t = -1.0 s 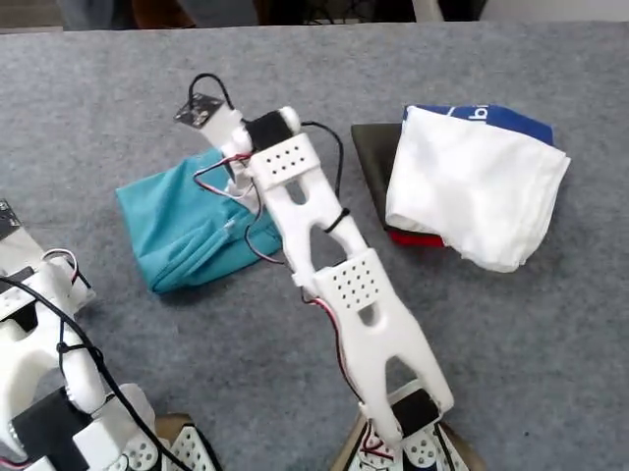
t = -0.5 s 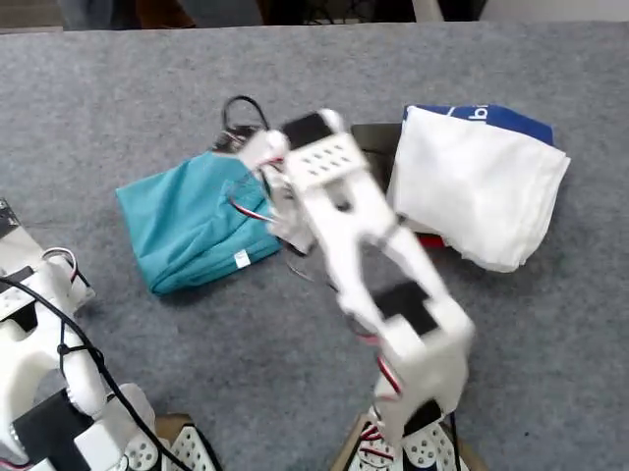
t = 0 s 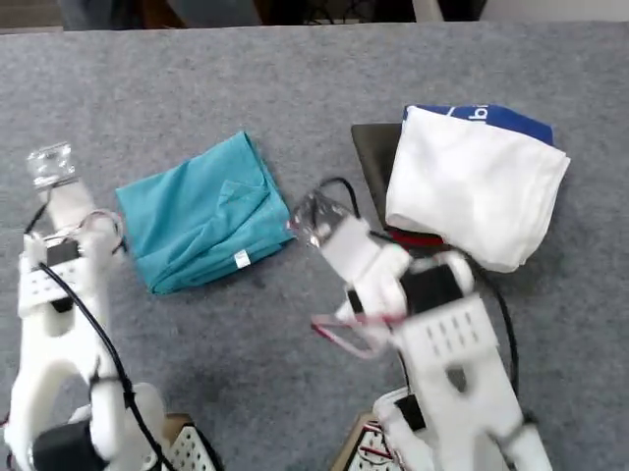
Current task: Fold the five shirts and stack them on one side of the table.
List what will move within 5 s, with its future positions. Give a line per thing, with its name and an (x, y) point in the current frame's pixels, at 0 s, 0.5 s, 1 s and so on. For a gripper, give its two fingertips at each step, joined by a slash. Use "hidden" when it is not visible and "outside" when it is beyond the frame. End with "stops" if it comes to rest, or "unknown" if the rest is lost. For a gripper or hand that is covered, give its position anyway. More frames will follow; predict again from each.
teal shirt: (203, 216) (203, 216) (208, 216) (208, 216) (208, 216) (208, 216) (208, 216) (206, 216) (213, 212) (264, 184) (380, 147)
left gripper: (106, 251)/(96, 255) (203, 215)/(193, 215) (256, 225)/(247, 223) (222, 246)/(213, 245) (130, 251)/(121, 254) (98, 251)/(89, 256) (84, 250)/(76, 255) (83, 249)/(74, 254) (65, 250)/(57, 256) stops
right gripper: (348, 297)/(358, 288) (405, 282)/(416, 275) (415, 265)/(426, 260) (403, 242)/(415, 237) (323, 207)/(338, 202) (271, 198)/(297, 203) (250, 193)/(276, 202) (252, 191)/(268, 199) (262, 187)/(269, 190) (311, 150)/(319, 151) (431, 124)/(439, 126)

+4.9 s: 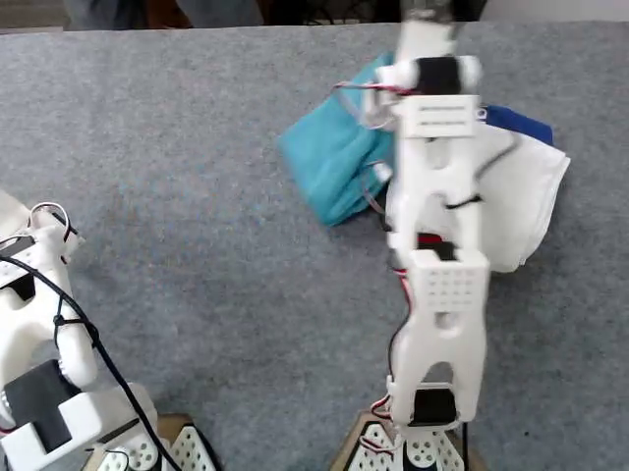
teal shirt: (359, 145) (464, 155) (466, 162) stops
white shirt: (476, 185) (485, 192) (483, 199) stops
left gripper: (60, 251)/(52, 257) (64, 249)/(56, 255) (73, 247)/(64, 253) (106, 271)/(97, 274) (122, 308)/(113, 311) (126, 317)/(117, 319) stops
right gripper: (406, 120)/(414, 121) (531, 141)/(539, 145) (539, 151)/(553, 158) (530, 161)/(546, 168) (448, 212)/(462, 214) (415, 273)/(427, 273) (406, 301)/(417, 299) (405, 304)/(416, 303) stops

